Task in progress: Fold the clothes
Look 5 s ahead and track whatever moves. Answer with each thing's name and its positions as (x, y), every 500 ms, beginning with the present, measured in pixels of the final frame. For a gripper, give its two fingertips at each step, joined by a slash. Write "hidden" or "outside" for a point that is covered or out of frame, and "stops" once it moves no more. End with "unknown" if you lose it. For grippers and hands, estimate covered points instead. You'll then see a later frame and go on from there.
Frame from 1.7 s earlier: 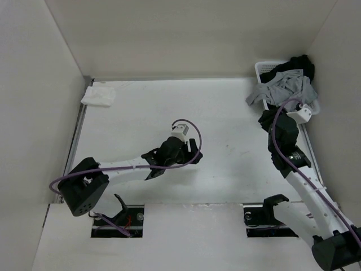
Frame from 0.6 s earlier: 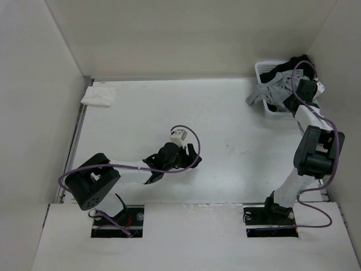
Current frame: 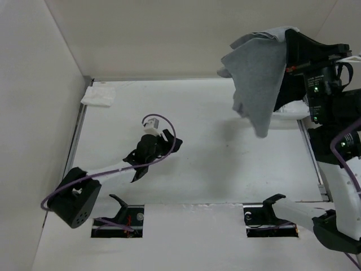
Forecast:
grey tank top: (258, 76) (224, 82) (196, 93) (198, 130) (198, 137) (198, 137) (196, 139) (194, 140) (187, 141) stops
robot's left gripper: (172, 142)/(181, 140) (147, 134)/(156, 129) (148, 131)/(156, 126) (141, 136)/(148, 130) (139, 153)/(149, 148) (141, 149)/(148, 145) (144, 144)/(146, 143) (135, 142)/(136, 141) (125, 148)/(126, 147) (130, 148)/(131, 147) (135, 145)/(136, 144)
robot's right gripper: (290, 27)/(290, 27) (211, 61)/(211, 61) (199, 37)/(199, 37) (189, 148)/(190, 147) (214, 155)/(214, 155) (215, 159)/(217, 160) (214, 157)/(218, 158) (224, 156)/(230, 158) (211, 134)/(211, 134) (217, 156)/(218, 156) (220, 178)/(225, 180)

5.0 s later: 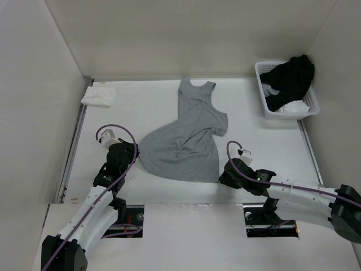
grey tank top: (187, 139) (187, 139) (189, 125) (187, 112) (176, 108) (171, 63) (171, 71) (171, 117) (170, 133) (169, 135) (171, 129)
robot's left gripper: (135, 145)/(136, 144) (137, 146)/(138, 145) (132, 129)/(133, 128) (42, 81)/(43, 80) (88, 58)/(89, 56) (107, 40)/(108, 39) (83, 36)/(84, 34) (106, 134)/(107, 133) (113, 147)/(114, 146) (121, 94)/(122, 92) (128, 128)/(132, 123)
robot's right gripper: (219, 179)/(225, 181) (216, 179)/(218, 180) (225, 152)/(225, 152) (323, 52)/(323, 52) (258, 41)/(258, 41) (233, 19)/(233, 19) (249, 26)/(249, 26) (224, 150)/(224, 150) (218, 171)/(218, 171) (214, 92)/(214, 92) (213, 116)/(213, 116)

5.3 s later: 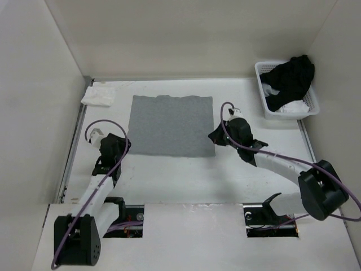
grey tank top: (171, 126) (171, 126) (171, 126) (171, 128) (171, 140) (169, 166) (176, 144) (178, 138) (179, 141) stops
robot's left gripper: (123, 144)/(127, 139) (126, 153)/(128, 148) (125, 149)/(126, 148) (125, 148)/(126, 147) (103, 119)/(104, 118) (114, 121)/(114, 120) (135, 108)/(136, 107) (133, 121)/(134, 120) (132, 137)/(133, 136) (129, 145)/(130, 142) (157, 136)/(159, 135)
robot's right gripper: (209, 135)/(209, 135) (214, 153)/(219, 154) (212, 153)/(217, 155) (213, 153)/(213, 153) (231, 133)/(231, 133) (232, 123)/(232, 123) (223, 103)/(223, 103) (229, 120)/(229, 120) (229, 148)/(229, 148) (226, 154)/(230, 156) (218, 152)/(218, 152)

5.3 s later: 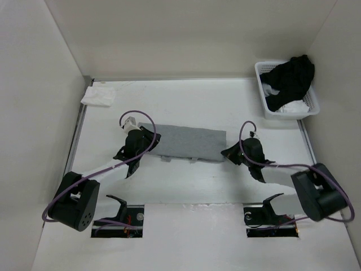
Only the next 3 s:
grey tank top: (180, 143) (192, 145) (185, 145) (178, 146) stops
robot's left gripper: (158, 136)/(160, 135) (166, 139)/(168, 137) (149, 135)/(151, 133) (147, 137)/(149, 135) (167, 149)/(169, 148) (161, 152)/(164, 150) (139, 139)/(148, 133)
robot's right gripper: (222, 152)/(222, 152) (226, 131)/(226, 131) (175, 137)/(175, 137) (166, 148)/(170, 146) (184, 139)/(184, 139) (184, 131)/(184, 131) (203, 116)/(206, 118)

